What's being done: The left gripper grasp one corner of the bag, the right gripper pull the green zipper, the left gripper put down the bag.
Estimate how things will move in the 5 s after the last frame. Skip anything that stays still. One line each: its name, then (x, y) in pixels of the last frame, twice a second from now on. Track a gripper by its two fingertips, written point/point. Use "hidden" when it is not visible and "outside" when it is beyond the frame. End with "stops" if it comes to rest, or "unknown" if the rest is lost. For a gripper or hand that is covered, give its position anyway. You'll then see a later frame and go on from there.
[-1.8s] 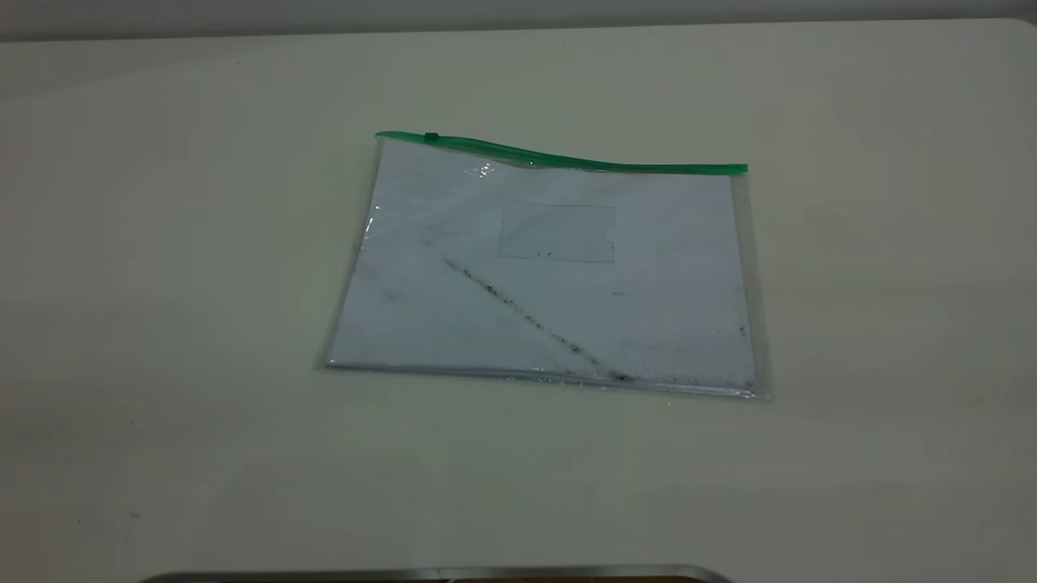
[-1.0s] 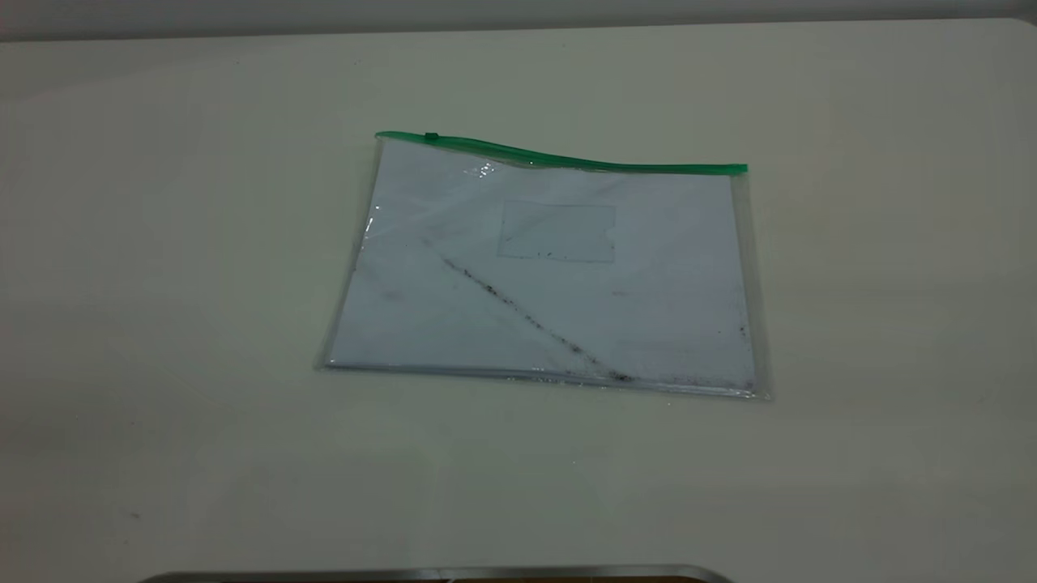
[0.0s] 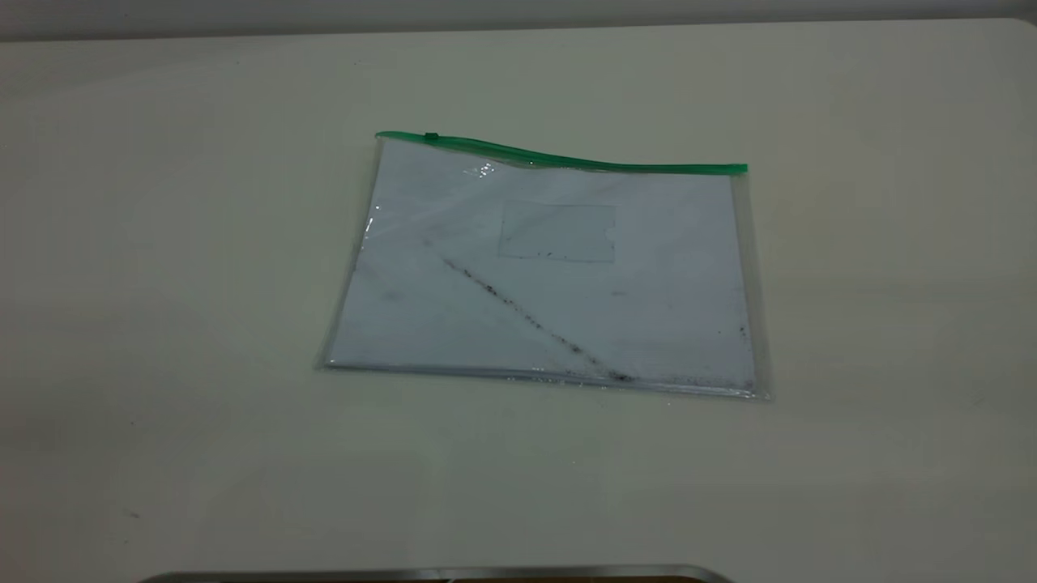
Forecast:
robot's left gripper: outside outside outside outside (129, 26)/(187, 10) (259, 108)/(298, 99) (302, 161)/(335, 151) (333, 172)/(364, 166) (377, 177)/(407, 173) (395, 178)/(418, 175) (416, 186)/(418, 186)

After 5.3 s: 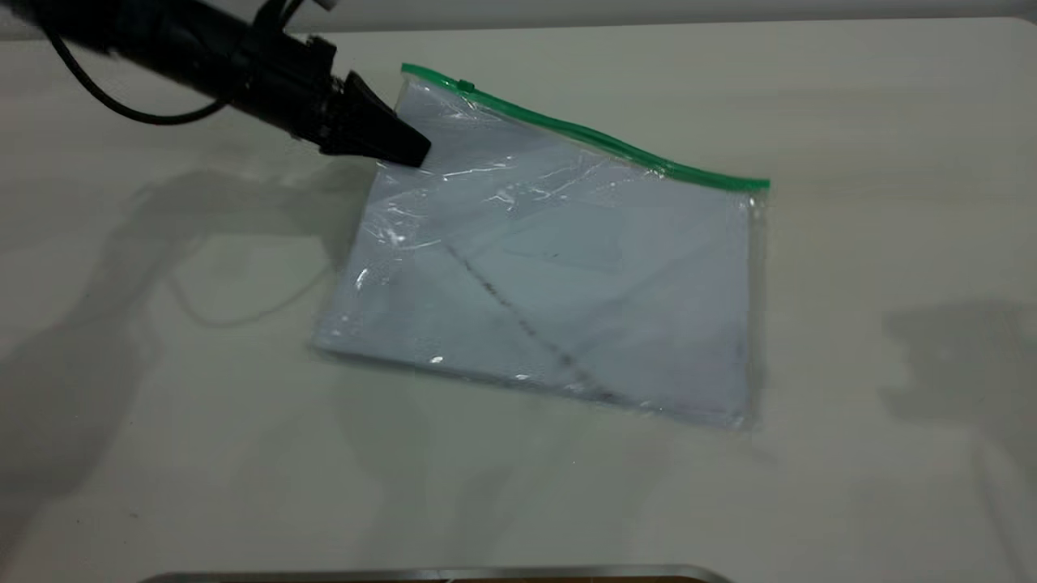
clear document bag with green zipper: (551, 261) (559, 276) (570, 292) (588, 308) (606, 323) (616, 332) stops
robot's left gripper: (422, 155)/(422, 157) (438, 123)/(437, 125) (501, 120)/(499, 123) (528, 130)/(526, 133) (564, 144)/(562, 148) (572, 144)/(569, 148) (572, 144)/(570, 148) (572, 144)/(570, 148) (581, 137)/(579, 141) stops
robot's right gripper: outside (879, 37)/(946, 19) (763, 79)/(813, 62) (638, 80)/(670, 65) (627, 102)/(655, 88) (623, 101)/(644, 91) (620, 124)/(640, 116) (626, 122)/(635, 118) (630, 126)/(637, 124) (642, 141)/(649, 138) (640, 139)/(648, 136)

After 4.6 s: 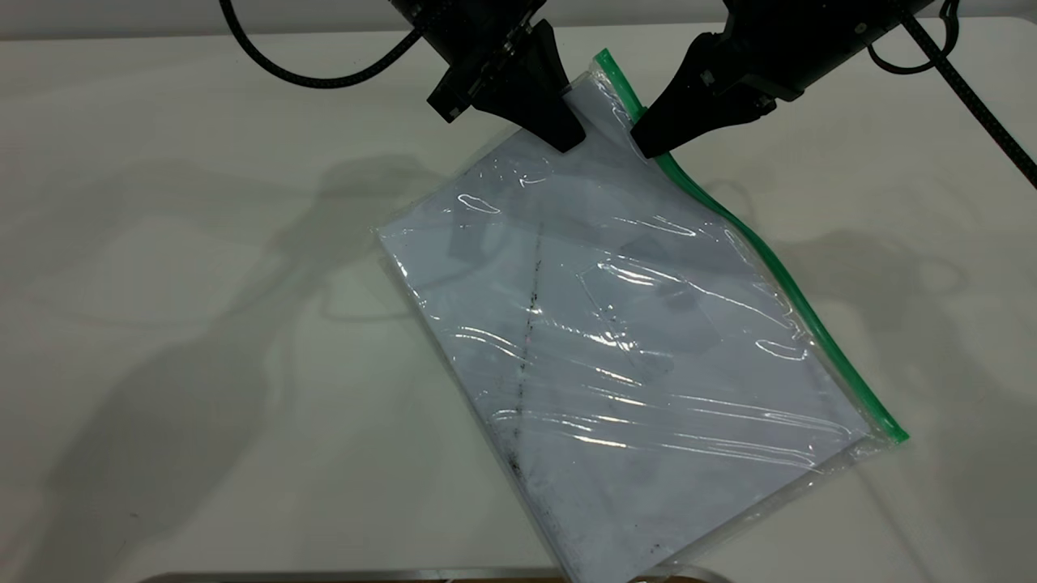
clear document bag with green zipper: (621, 332) (621, 332) (621, 332) (612, 327) (594, 314) (575, 302) (557, 291) (544, 270) (524, 235) (504, 198) (510, 212)
robot's left gripper: (581, 137)/(579, 140) (581, 137)/(579, 141) (580, 137)/(578, 140) (580, 137)/(578, 141) (585, 127)/(583, 131) (578, 96)/(576, 99) (570, 90)/(568, 93) (561, 70)/(560, 73) (540, 41)/(539, 44) outside outside/(468, 2)
robot's right gripper: (642, 141)/(649, 139) (639, 137)/(647, 135) (631, 126)/(640, 123) (631, 122)/(633, 122) (645, 135)/(648, 135) (655, 135)/(657, 134) (651, 151)/(653, 151) (653, 150)/(655, 149) (664, 191)/(666, 190) (686, 230)/(688, 229) (763, 321)/(765, 320)

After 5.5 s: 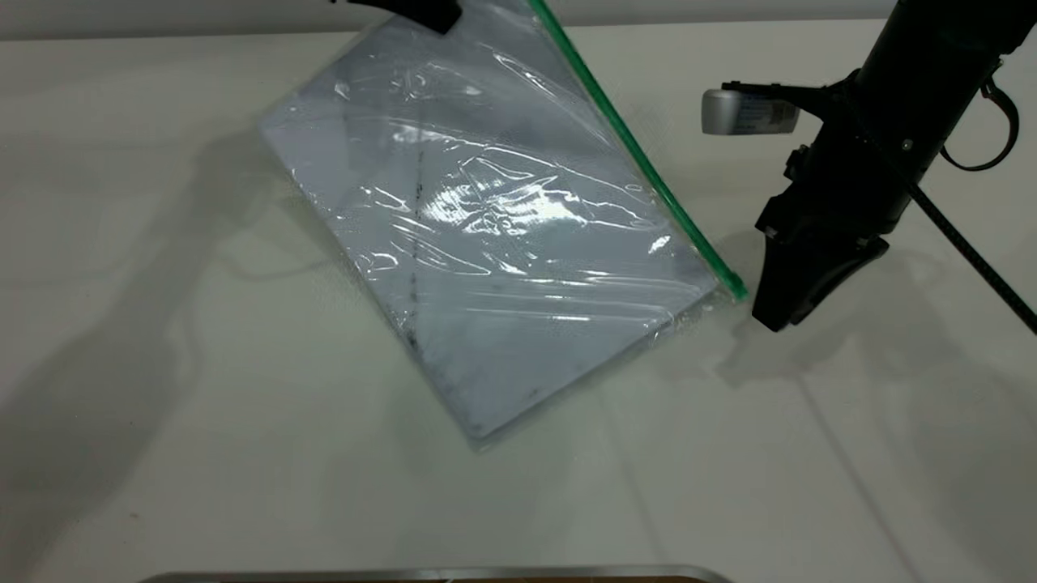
clear document bag with green zipper: (496, 196) (521, 255) (540, 302) stops
robot's left gripper: (459, 15)/(459, 18) (488, 66)/(489, 69) (466, 27)/(486, 53) outside outside outside outside outside outside outside outside
robot's right gripper: (768, 321)/(782, 316) (742, 260)/(789, 245) (745, 109)/(797, 92) outside outside outside outside outside outside outside outside

